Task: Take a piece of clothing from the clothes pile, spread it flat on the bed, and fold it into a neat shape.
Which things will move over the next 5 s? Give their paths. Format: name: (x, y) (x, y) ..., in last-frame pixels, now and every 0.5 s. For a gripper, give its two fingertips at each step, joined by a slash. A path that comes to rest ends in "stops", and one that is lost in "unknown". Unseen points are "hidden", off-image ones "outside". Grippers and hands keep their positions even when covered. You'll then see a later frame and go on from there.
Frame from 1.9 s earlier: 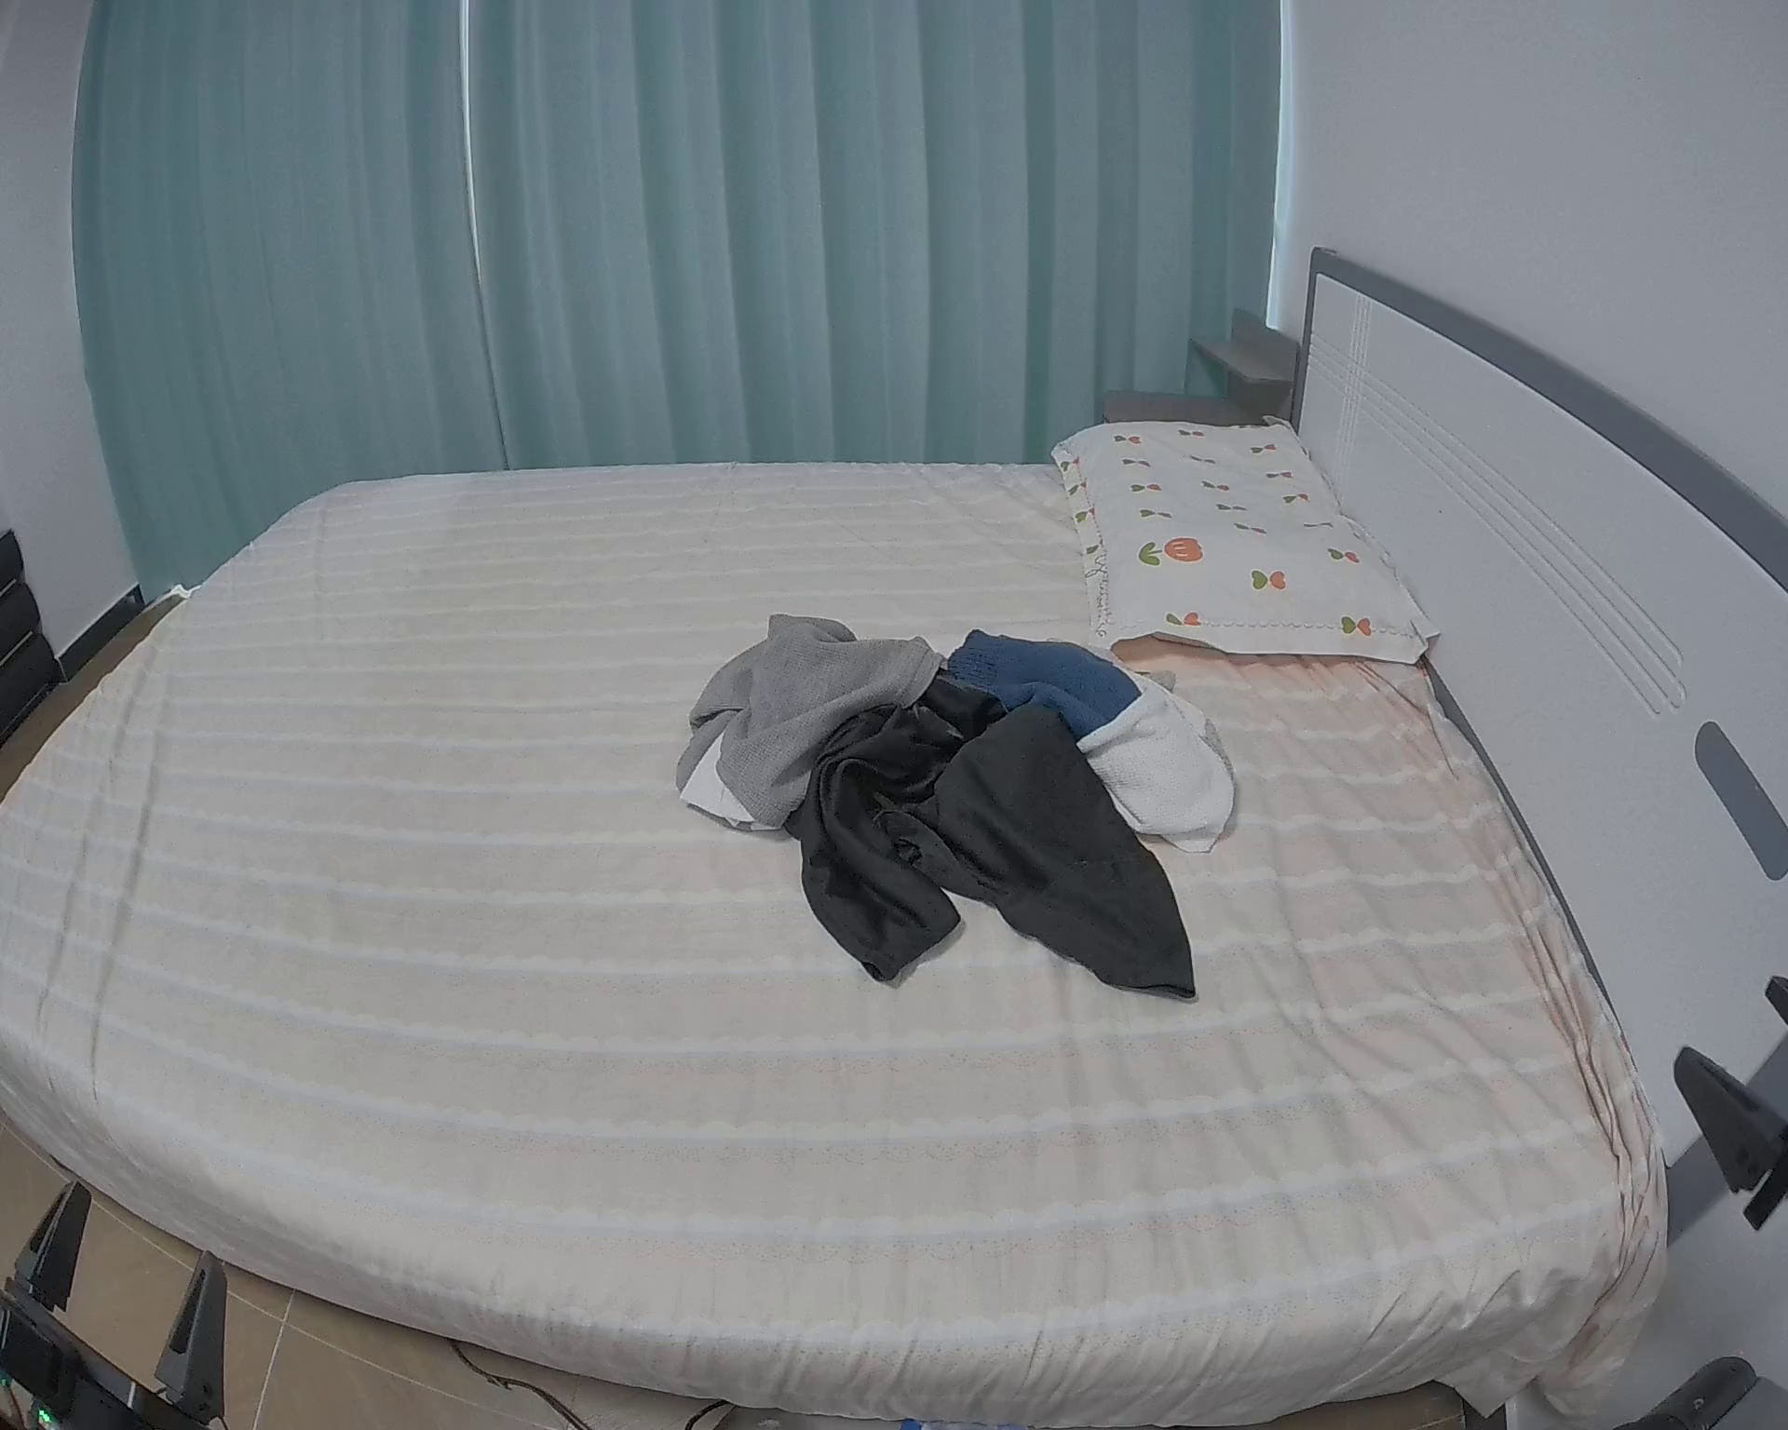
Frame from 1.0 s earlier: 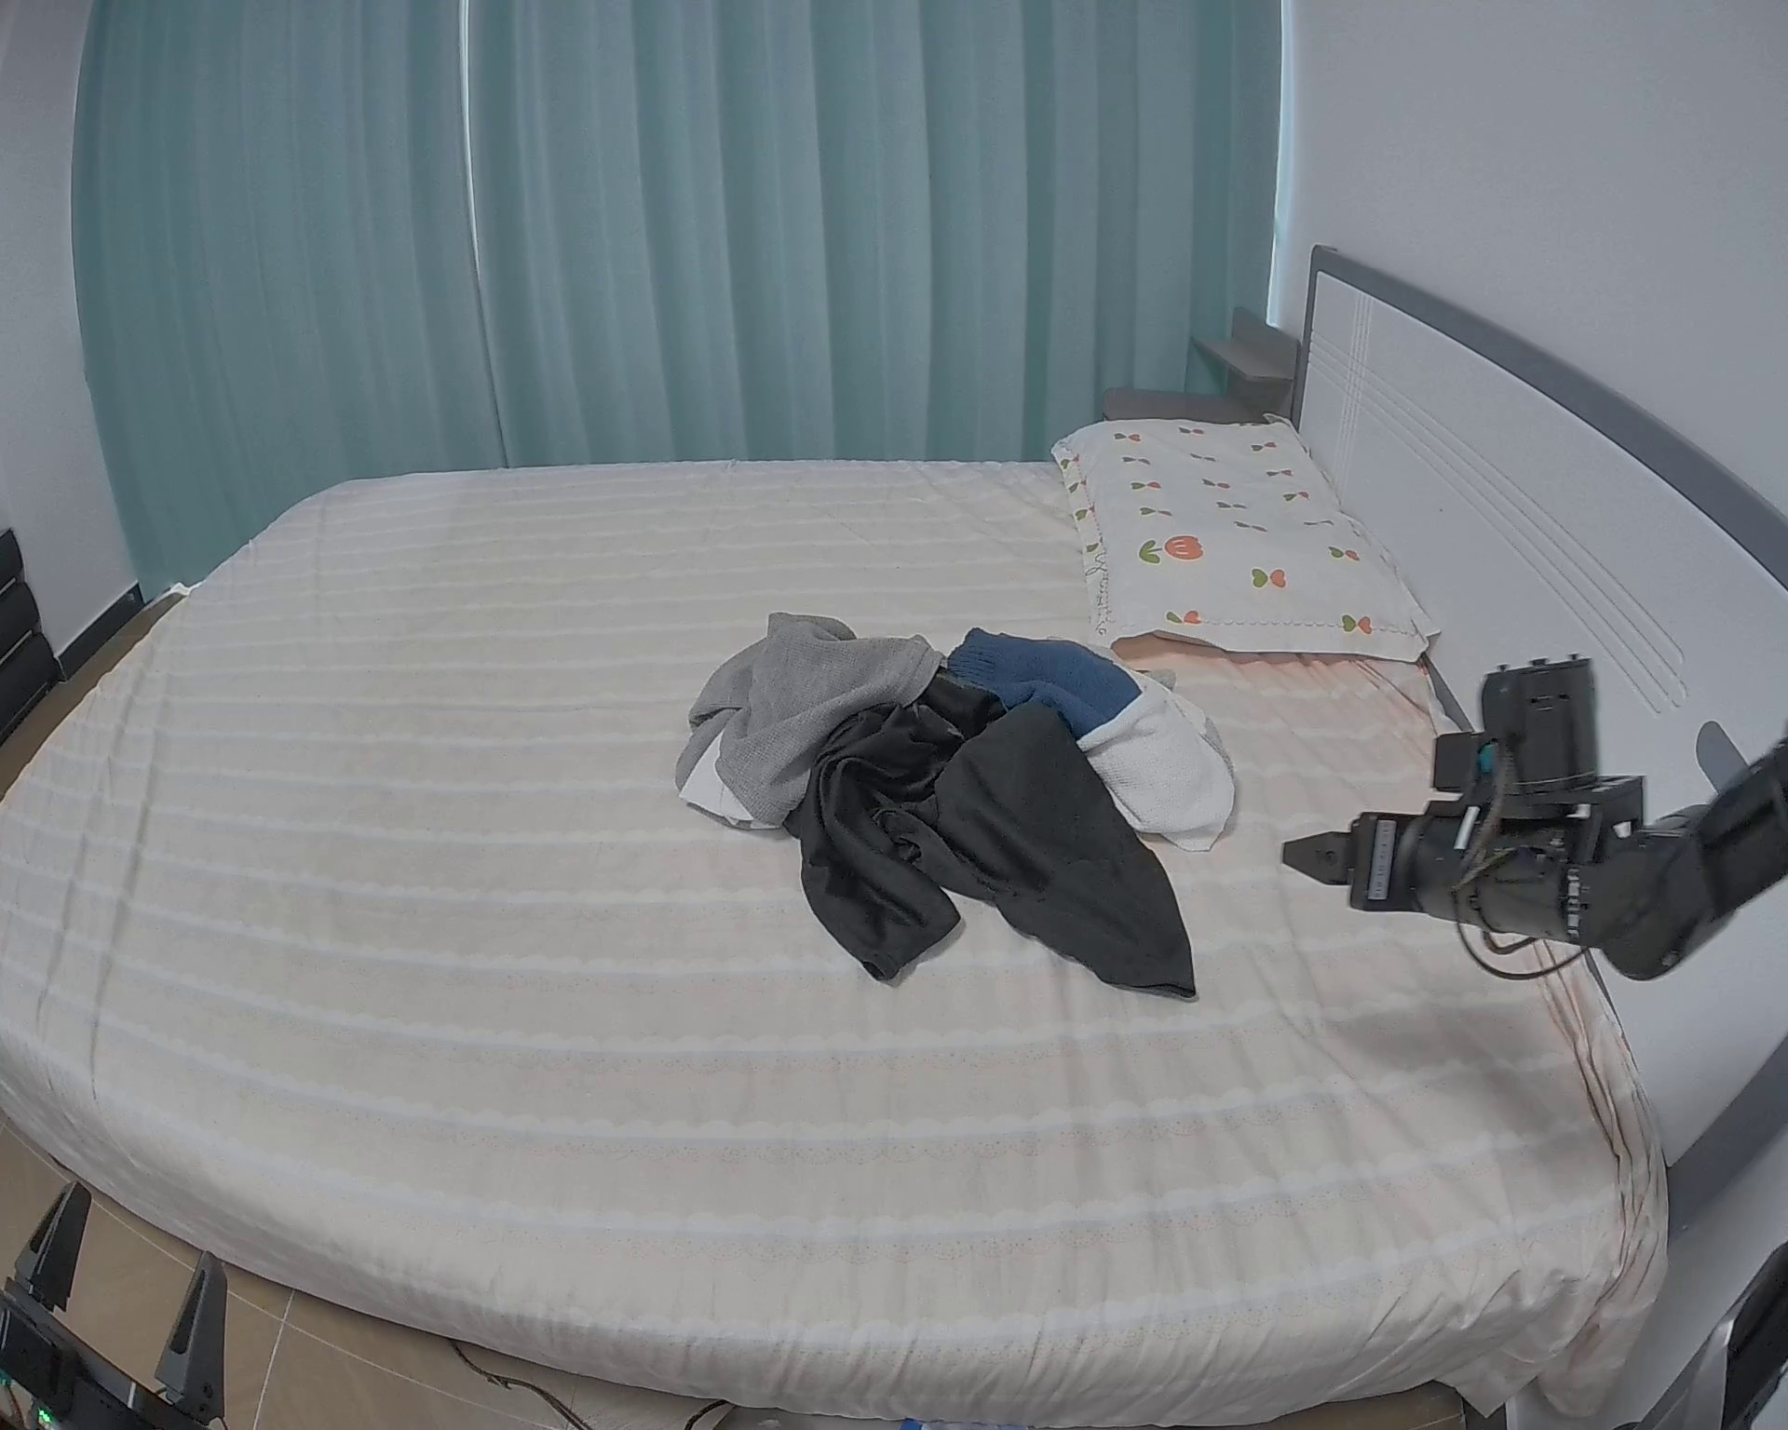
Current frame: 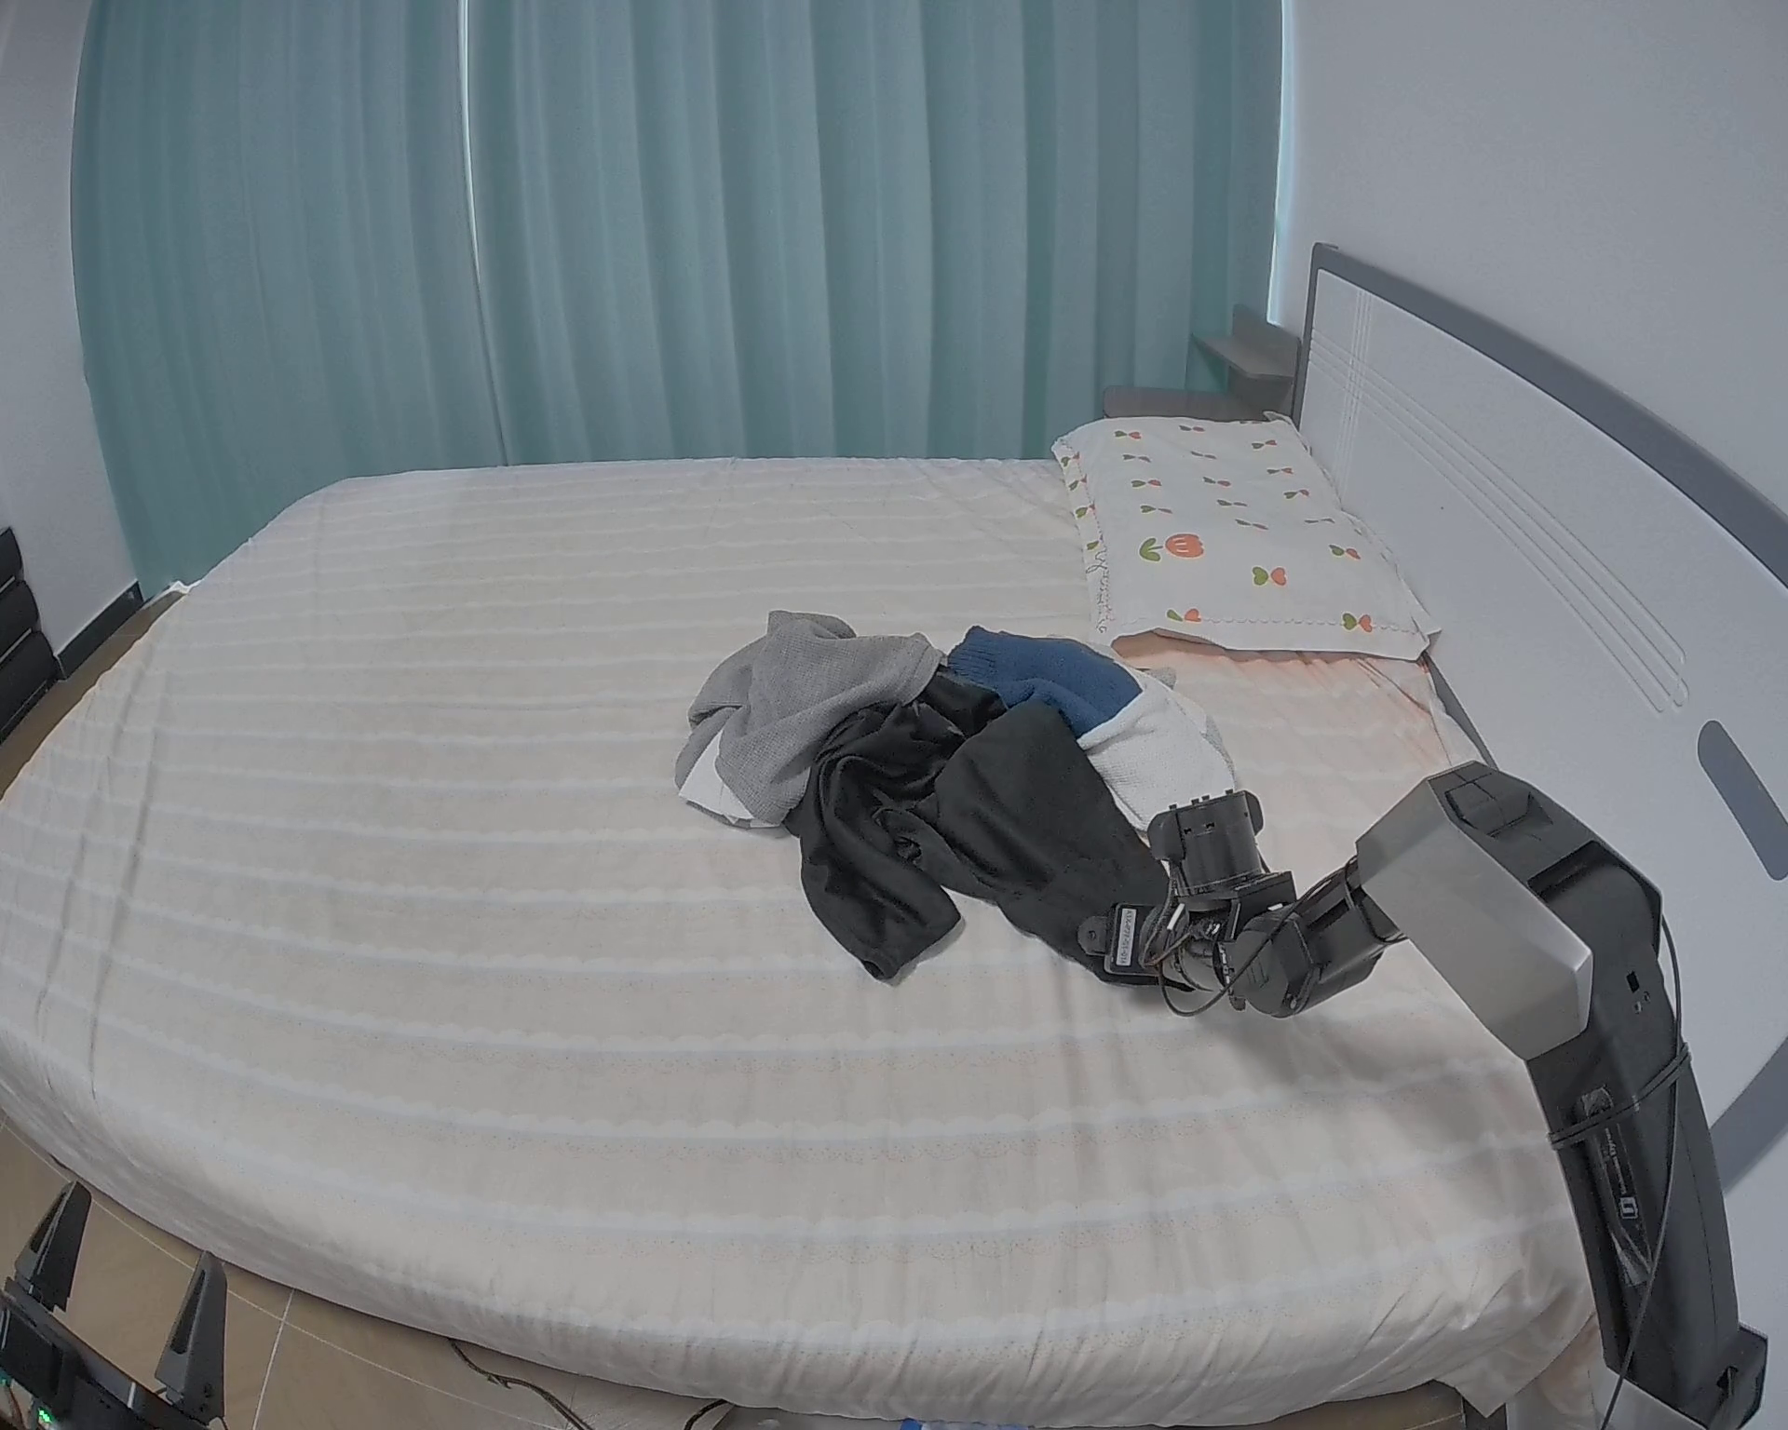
black T-shirt: (983, 838) (981, 836) (987, 848) (998, 870) (1055, 887) (1083, 888) (1082, 888) (1088, 883) (1106, 874) (1120, 854) (1121, 841)
robot's left gripper: (87, 1190)/(213, 1259) (88, 1190)/(213, 1259) (88, 1190)/(213, 1259) (88, 1190)/(214, 1260) (14, 1095)/(121, 1181) (160, 946)/(286, 1021) (475, 952)/(624, 996) (789, 1013)/(943, 1029) (833, 1002)/(973, 991) (850, 992)/(979, 976) (881, 1010)/(923, 1004)
robot's right gripper: (1092, 918)/(1197, 927) (1126, 928)/(1159, 933) (1148, 976)/(1155, 978) (1194, 945)/(1200, 948) (1285, 782)/(1290, 786) (1287, 702)/(1292, 705) (1272, 692)/(1277, 695) (1283, 681)/(1288, 684) (1311, 619)/(1315, 624) (1316, 474)/(1319, 480) (1299, 447)/(1303, 453)

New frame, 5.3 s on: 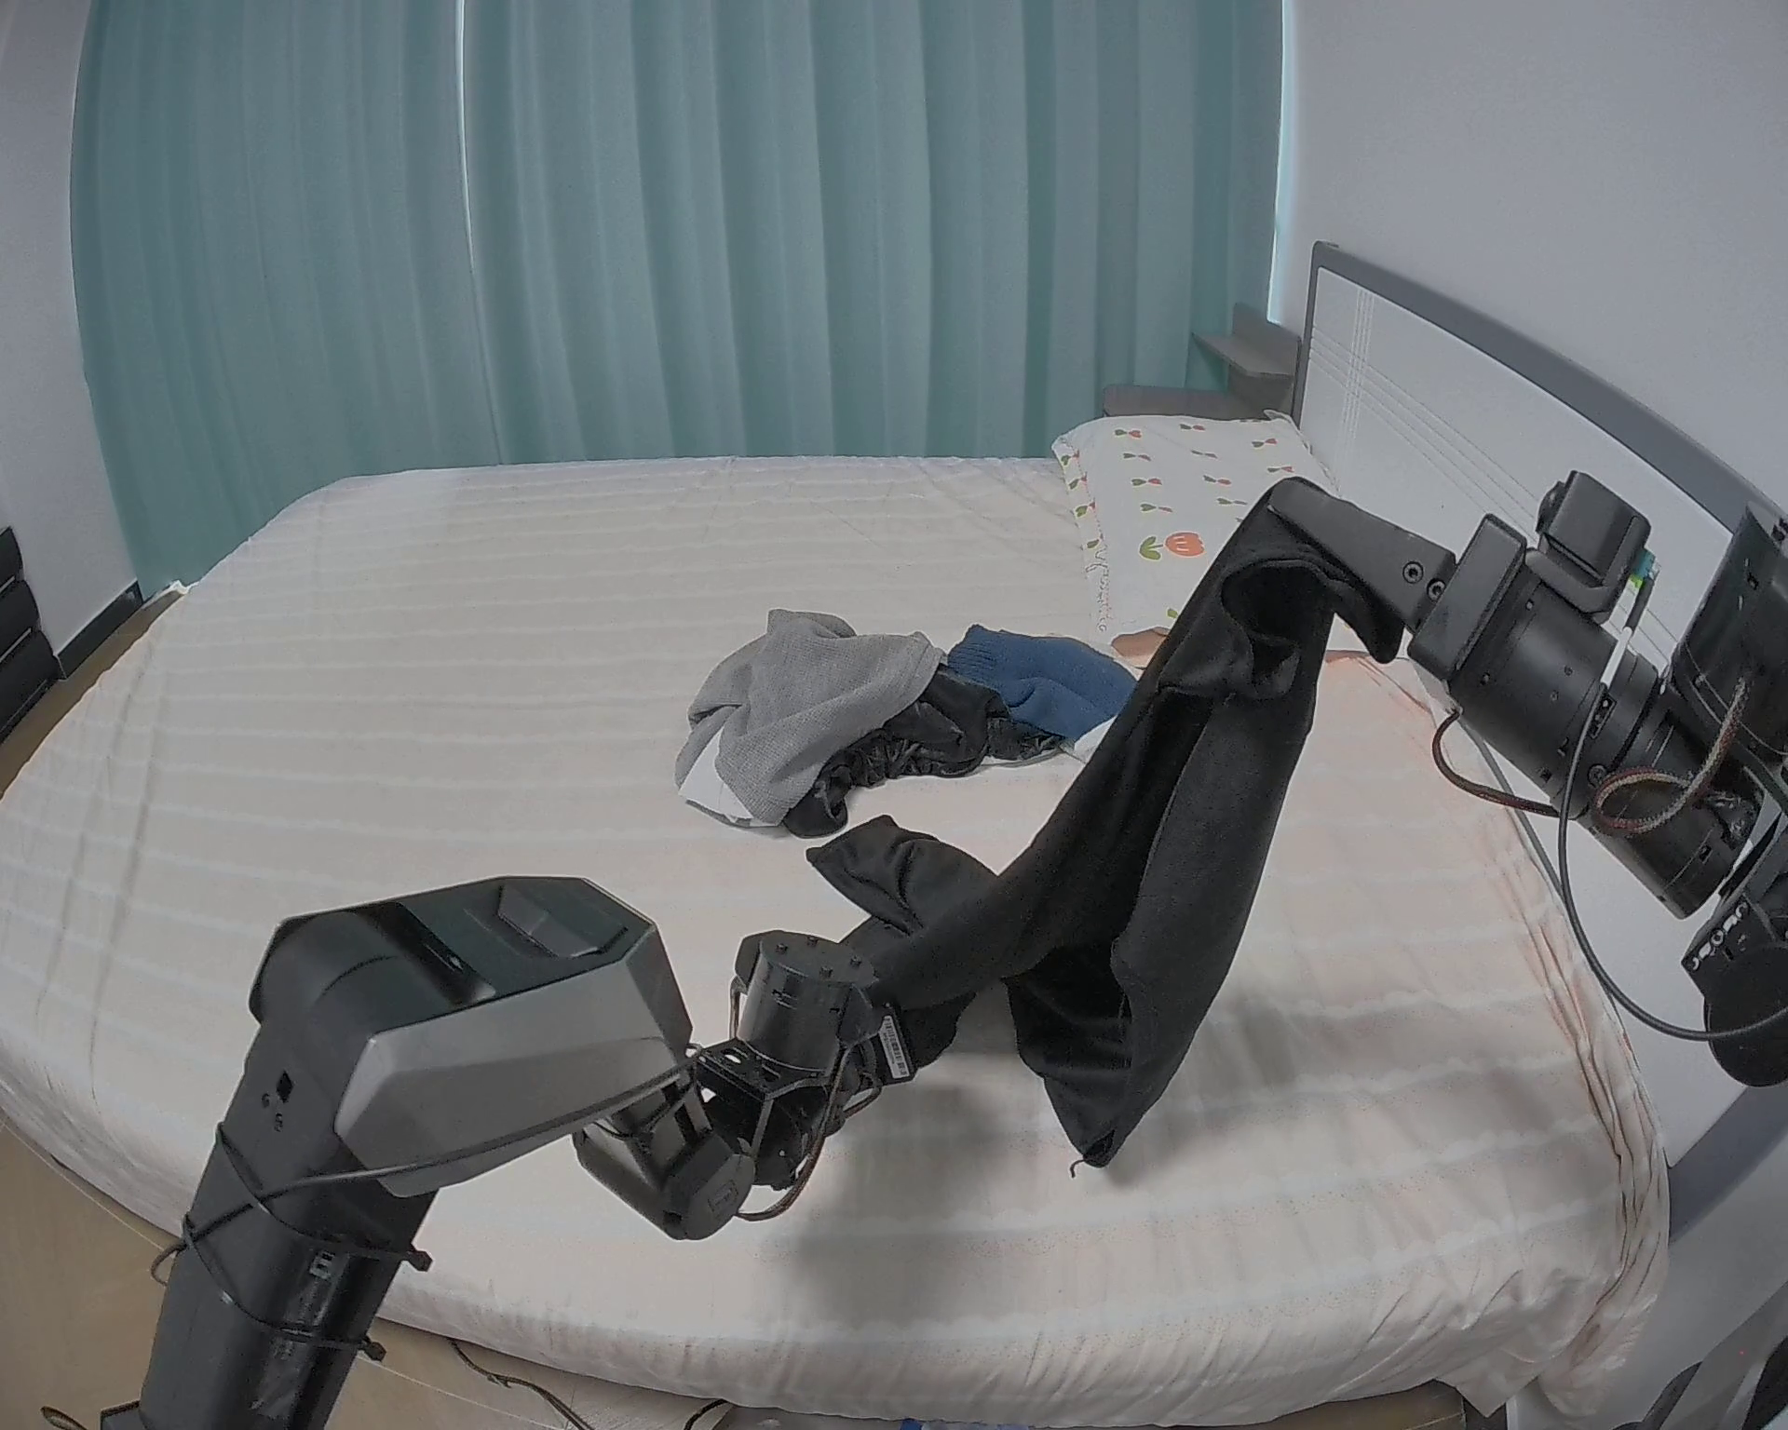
black T-shirt: (1117, 855) (1073, 838) (1013, 878) (984, 974) (978, 962) (1000, 954) (1028, 950) (1070, 958) (1100, 960) (1109, 968) (1112, 974)
robot's left gripper: (856, 1014)/(863, 1012) (746, 798)/(753, 795) (678, 730)/(684, 725) (738, 951)/(743, 946) (709, 940)/(714, 935) (704, 929)/(709, 923) (701, 918)/(707, 913) stops
robot's right gripper: (1297, 476)/(1301, 482) (1263, 421)/(1268, 426) (1269, 532)/(1272, 539) (1223, 812)/(1227, 818) (1224, 822)/(1229, 827) (1227, 817)/(1232, 823) (1227, 812)/(1232, 817) (1243, 788)/(1247, 793) (1268, 751)/(1272, 757) stops

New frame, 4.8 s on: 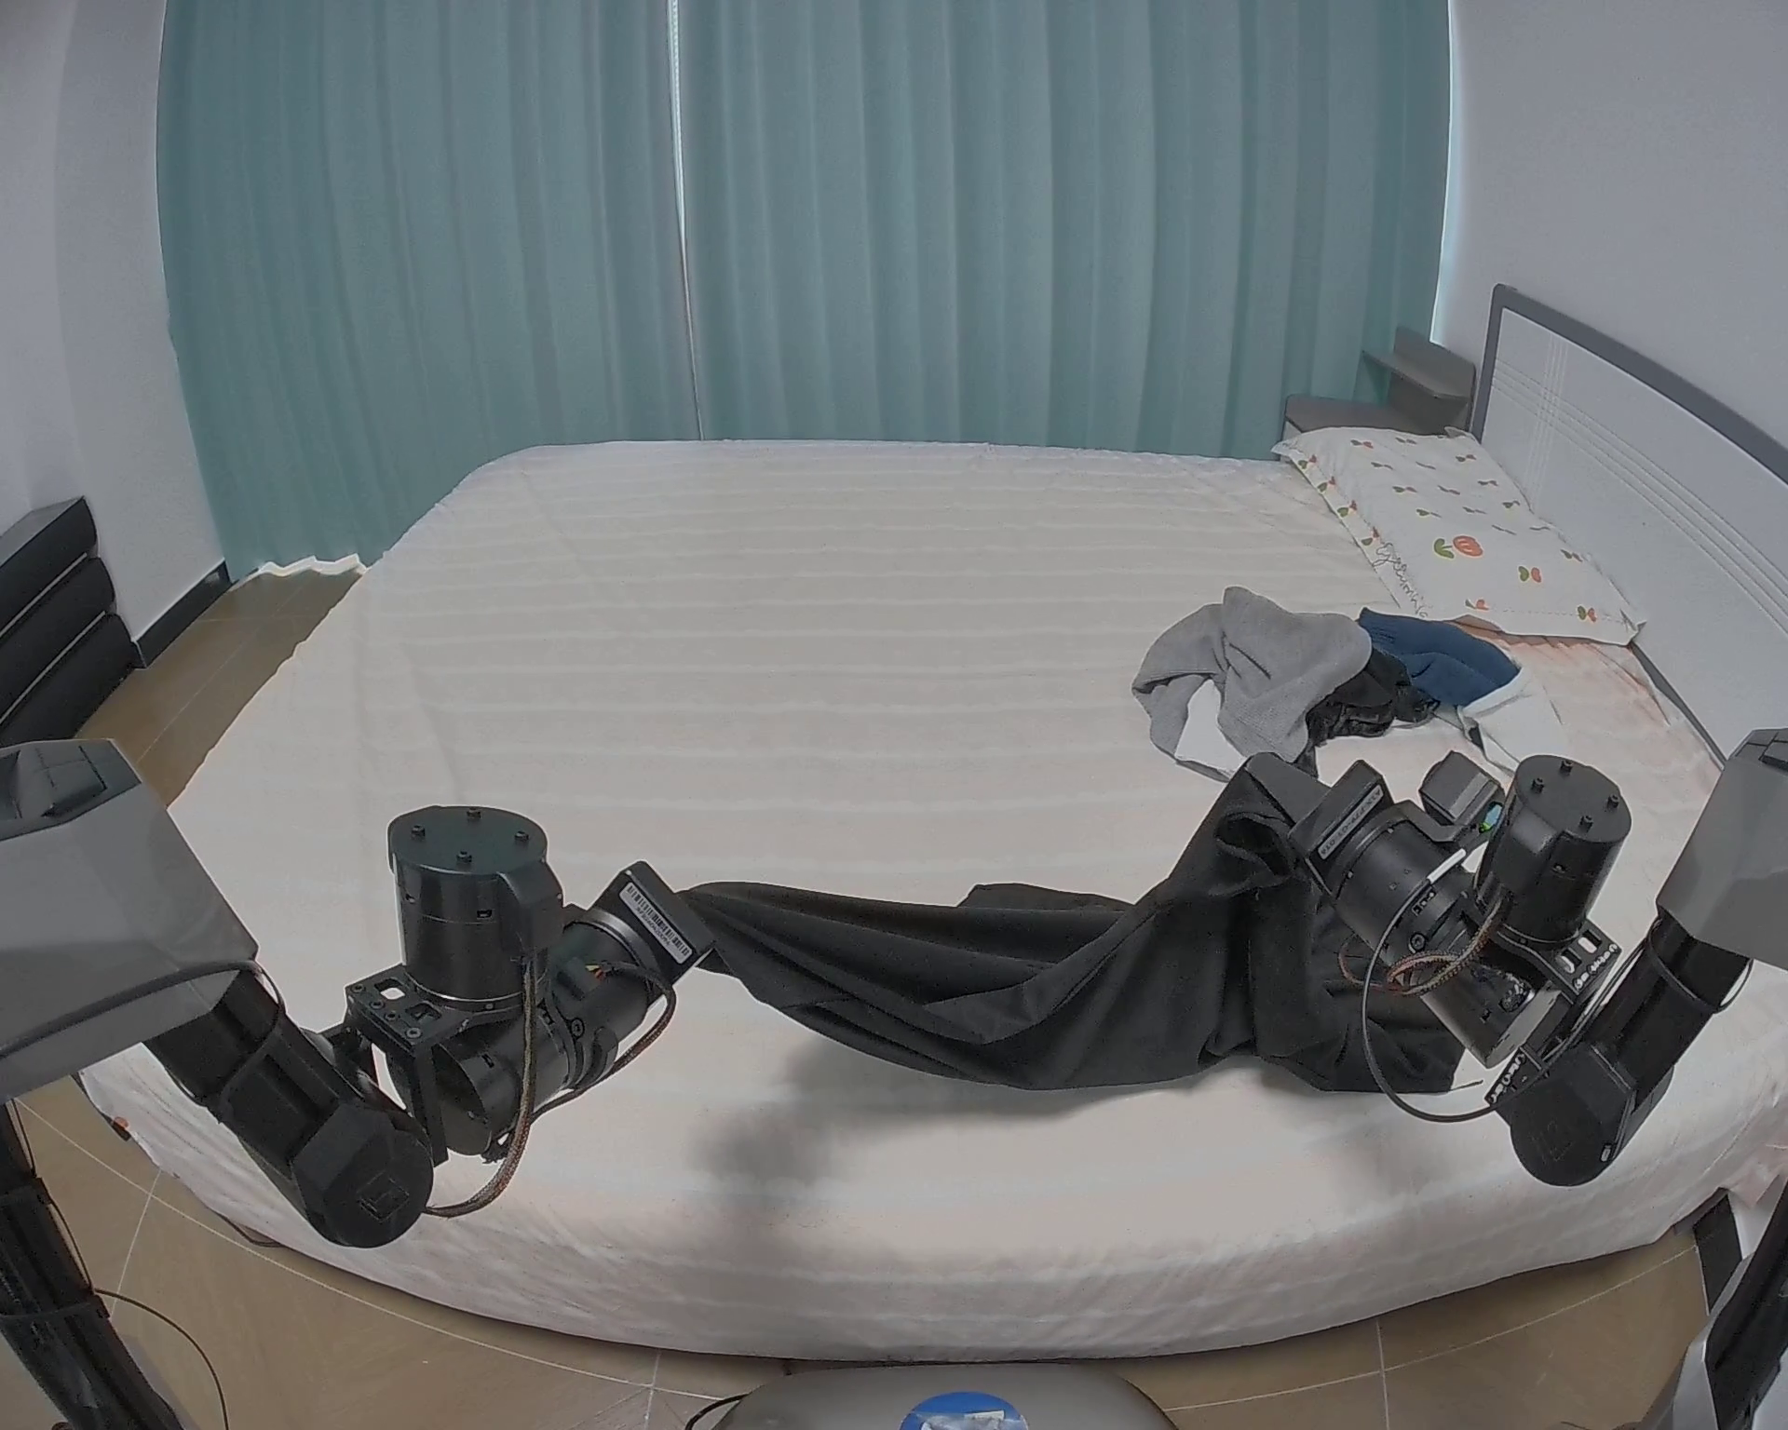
black T-shirt: (1112, 972) (1112, 978) (1120, 961) (1109, 871) (1056, 768) (1064, 804) (1051, 909) (1038, 1014) (1037, 1048) stops
robot's left gripper: (696, 911)/(701, 905) (702, 915)/(708, 910) (734, 916)/(740, 911) (699, 842)/(705, 836) (632, 549)/(638, 541) (680, 592)/(685, 585) (745, 713)/(750, 708) (771, 780)/(775, 776) (725, 861)/(805, 783) (681, 894)/(759, 811) (664, 978)/(747, 891)
robot's right gripper: (1265, 751)/(1269, 757) (1262, 759)/(1266, 765) (1264, 741)/(1268, 747) (1394, 558)/(1397, 565) (1533, 135)/(1536, 146) (1379, 299)/(1384, 307) (1244, 522)/(1249, 527) (1213, 662)/(1218, 667) (1191, 722)/(1267, 778) (1272, 733)/(1339, 793) (1273, 811)/(1343, 871)

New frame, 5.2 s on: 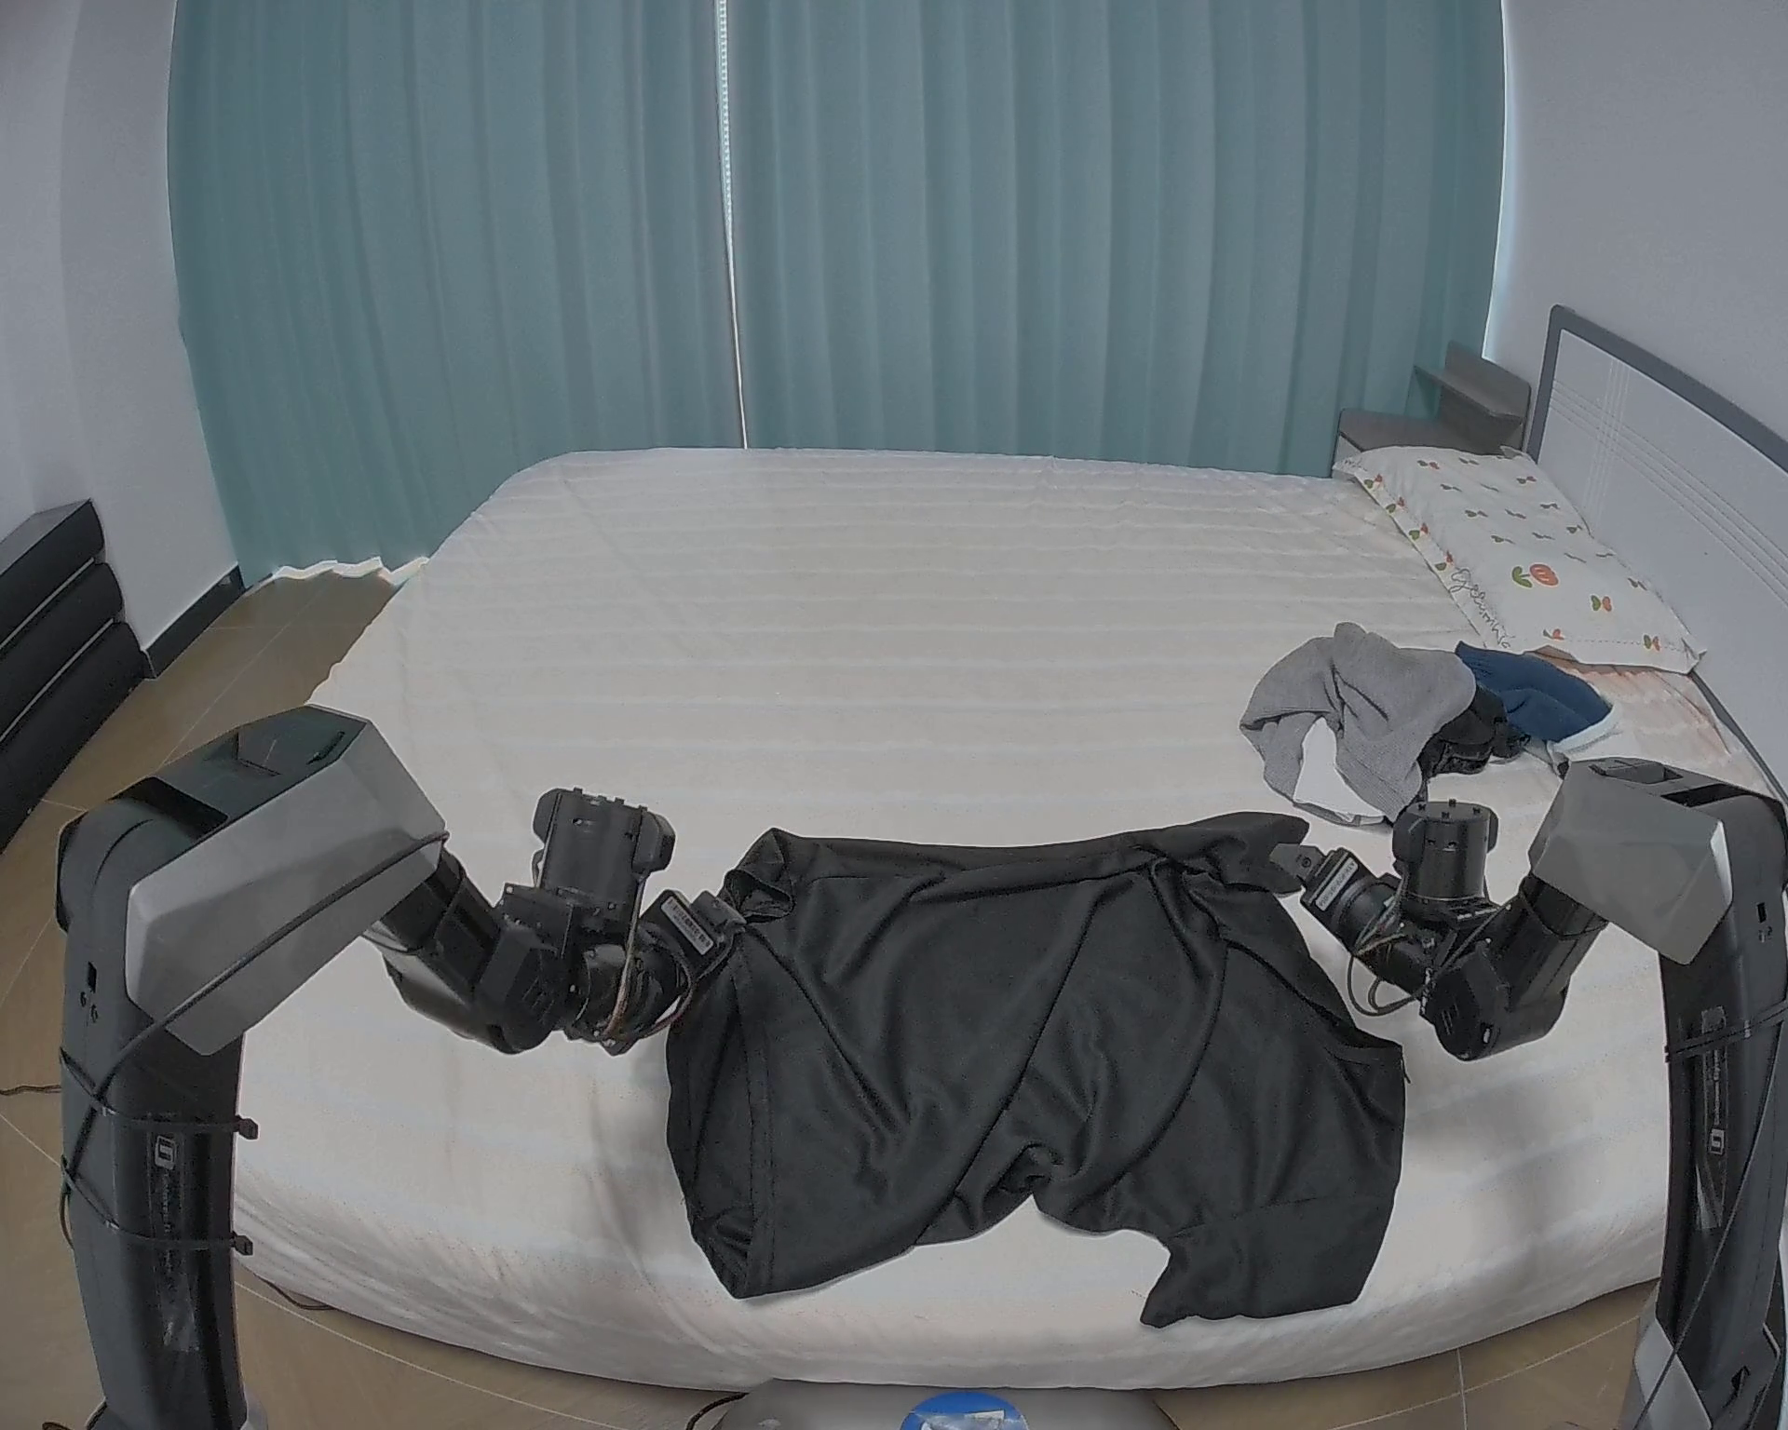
black T-shirt: (1037, 1050) (1037, 1040) (1031, 1002) stops
robot's left gripper: (653, 1013)/(737, 927) (660, 1096)/(748, 1011) (691, 1134)/(798, 1071) (686, 1143)/(801, 1090) (719, 1105)/(827, 1038) (733, 1142)/(846, 1088) (727, 1151)/(845, 1109) (737, 1140)/(743, 1138) (651, 1084)/(658, 1081) (670, 1147)/(779, 1093) (701, 1191)/(824, 1158)
robot's right gripper: (1284, 843)/(1349, 908) (1305, 920)/(1351, 999) (1303, 969)/(1349, 1045) (1296, 983)/(1342, 1059) (1293, 986)/(1341, 1061) (1290, 990)/(1338, 1064) (1290, 990)/(1338, 1064) (1291, 996)/(1340, 1068) (1286, 1019)/(1348, 1079) (1284, 1012)/(1347, 1071) (1312, 1053)/(1378, 1110)

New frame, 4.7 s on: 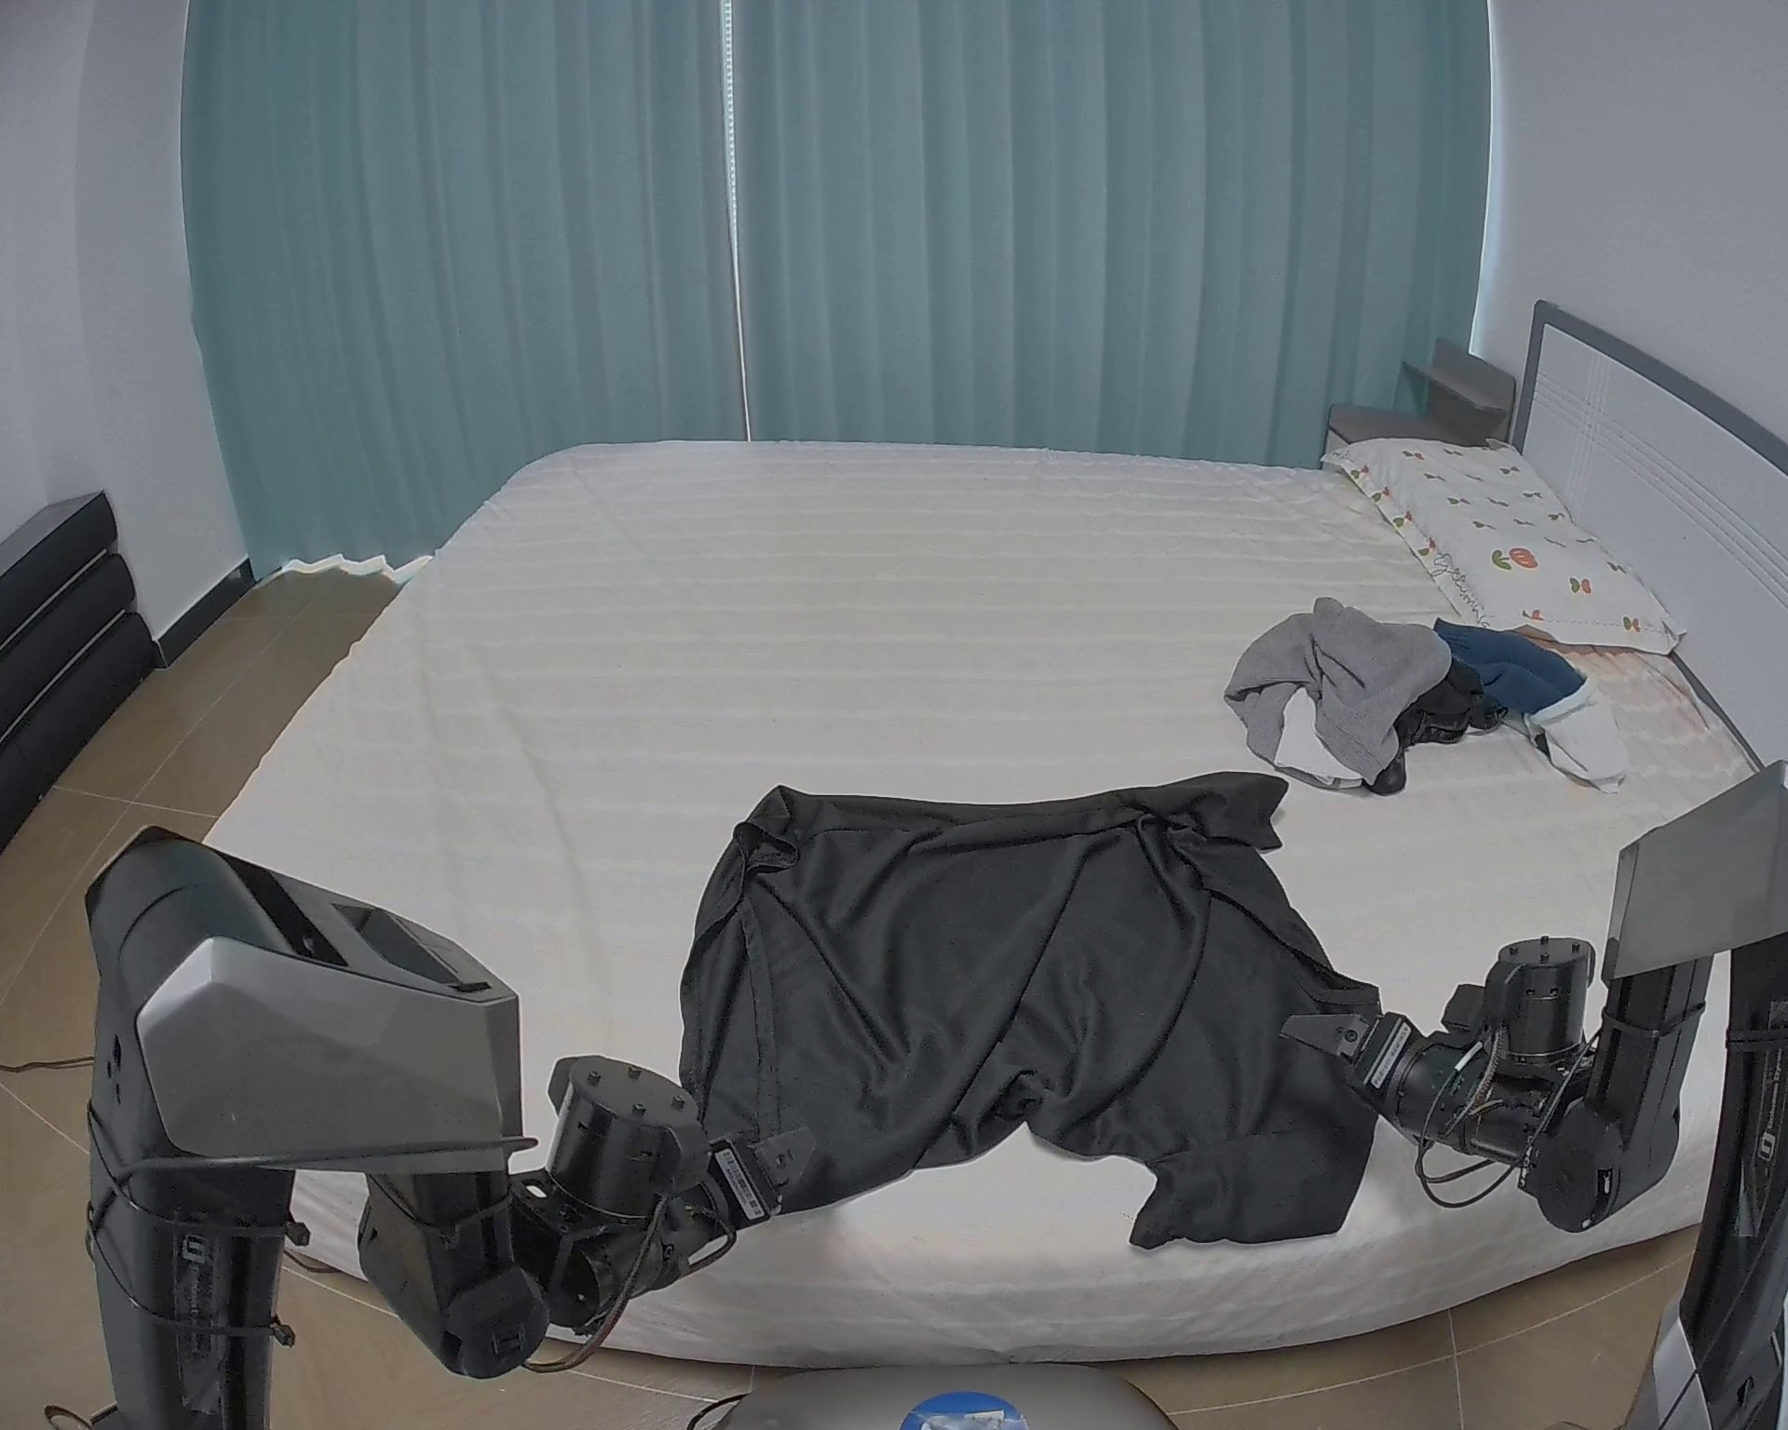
robot's left gripper: (683, 1182)/(799, 1136) (711, 1180)/(836, 1152) (708, 1155)/(714, 1153) (612, 1109)/(618, 1107) (599, 1102)/(605, 1100) (608, 1122)/(613, 1119) (608, 1126)/(614, 1123) (609, 1126)/(615, 1124) (610, 1126)/(616, 1124) (610, 1127)/(616, 1124) (576, 1126)/(583, 1124)
robot's right gripper: (1293, 1014)/(1357, 1074) (1314, 1080)/(1383, 1132) (1310, 1146)/(1385, 1188) (1306, 1081)/(1375, 1125) (1323, 1009)/(1326, 1012) (1342, 961)/(1353, 976) (1361, 935)/(1401, 1008) (1305, 1060)/(1367, 1101) (1275, 1076)/(1341, 1110) (1310, 1101)/(1314, 1103) (1387, 1091)/(1391, 1093)

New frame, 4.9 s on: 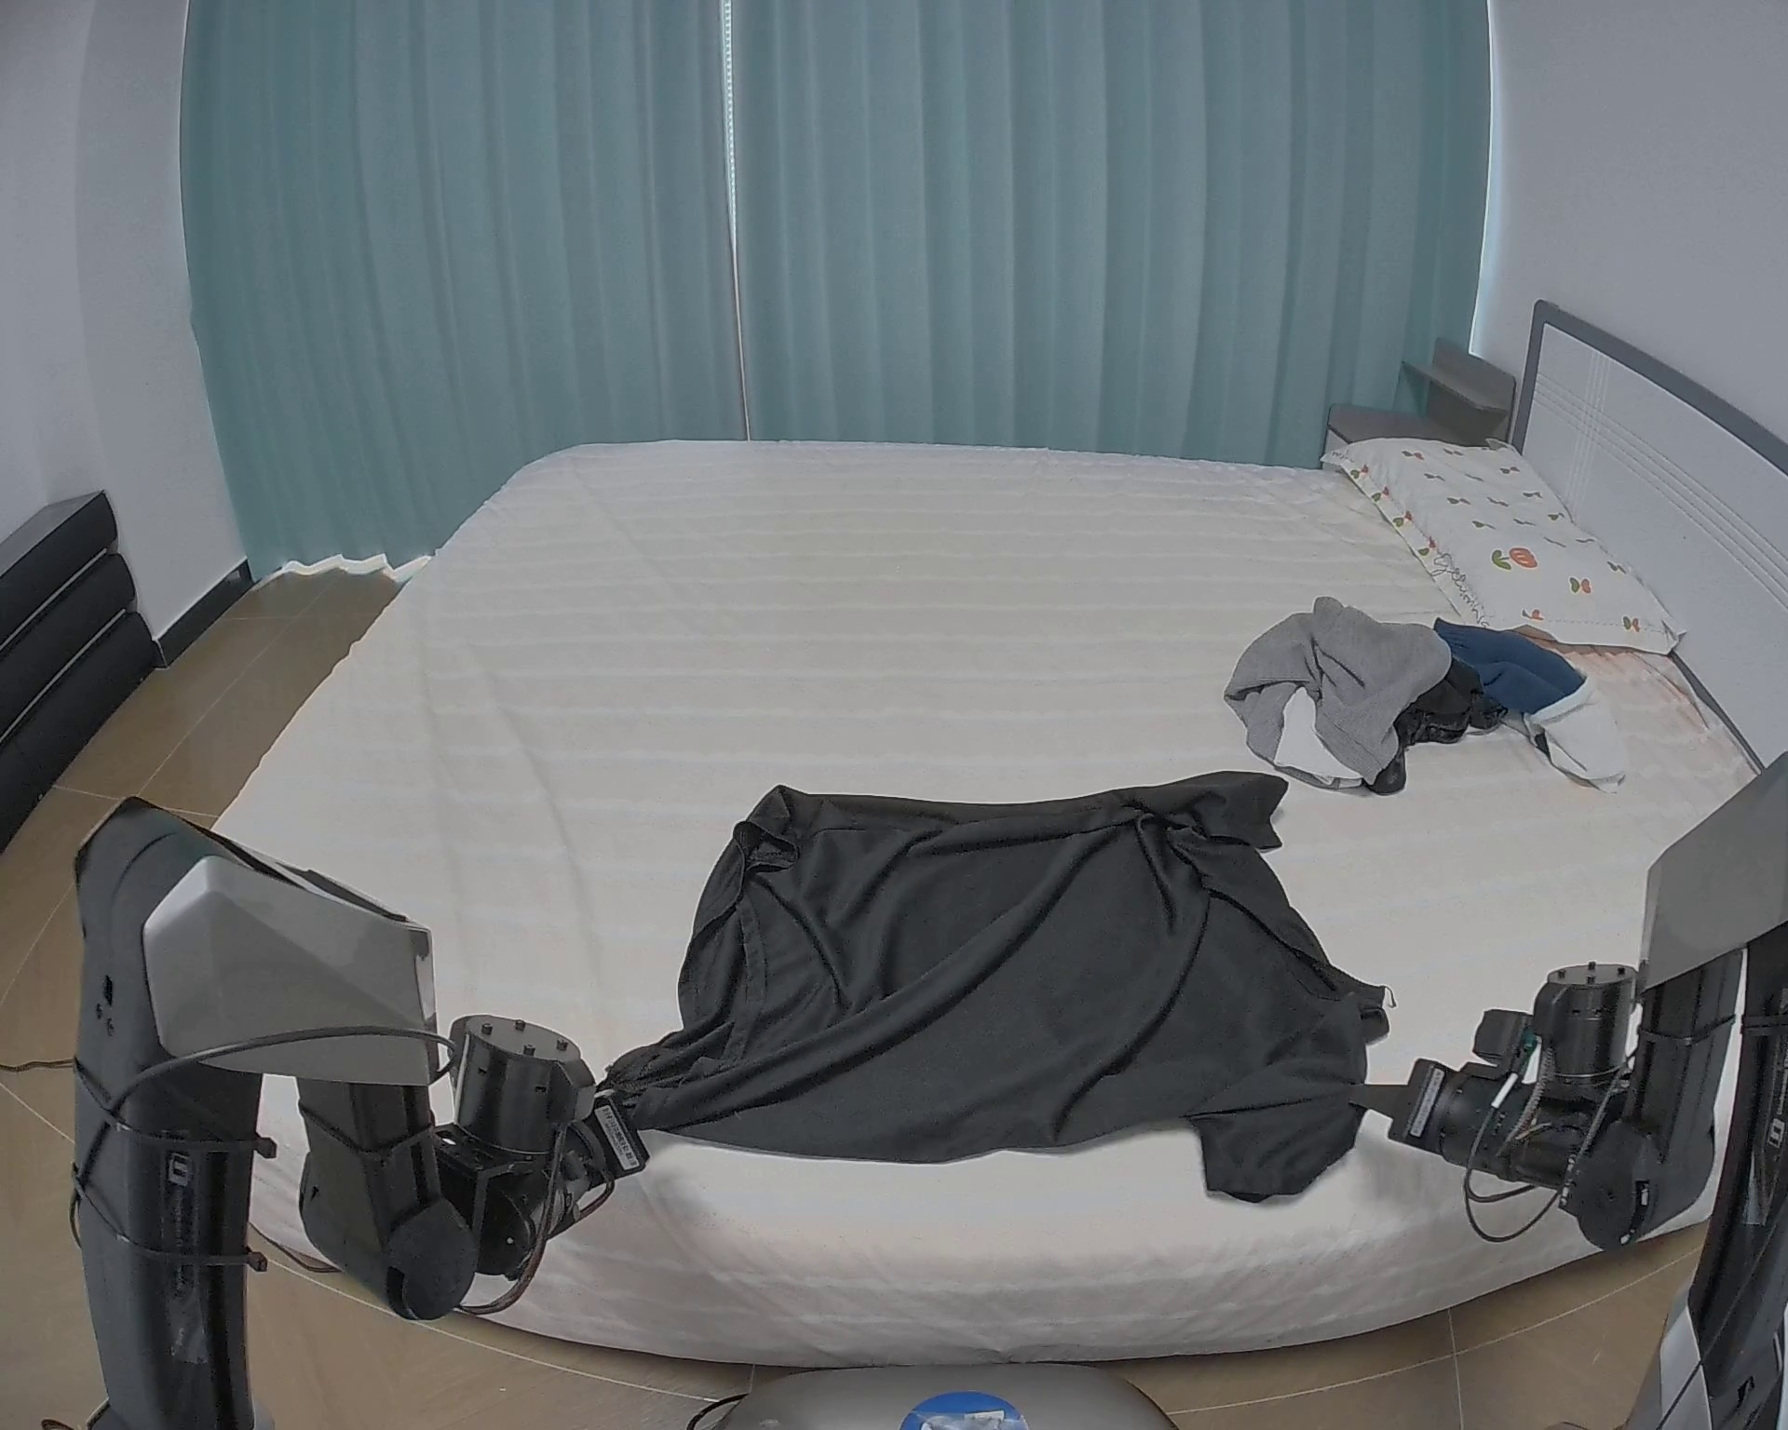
black T-shirt: (1020, 980) (1014, 1033) (1008, 1043) (1003, 1049) (1001, 1057) (1006, 1100) (1006, 1159) stops
robot's left gripper: (591, 1120)/(597, 1117) (519, 1207)/(526, 1205) (513, 1231)/(570, 1218) (480, 1187)/(596, 1150) (505, 1065)/(612, 1015) (576, 1057)/(661, 987) (578, 1037)/(662, 964) (648, 966)/(739, 890) (715, 985)/(799, 905) (714, 997)/(804, 929) (706, 974)/(781, 909)
robot's right gripper: (1361, 1078)/(1365, 1080) (1437, 1152)/(1441, 1153) (1415, 1152)/(1428, 1154) (1381, 1074)/(1453, 1104) (1316, 978)/(1365, 1047) (1300, 996)/(1342, 1073) (1296, 1007)/(1339, 1084) stops

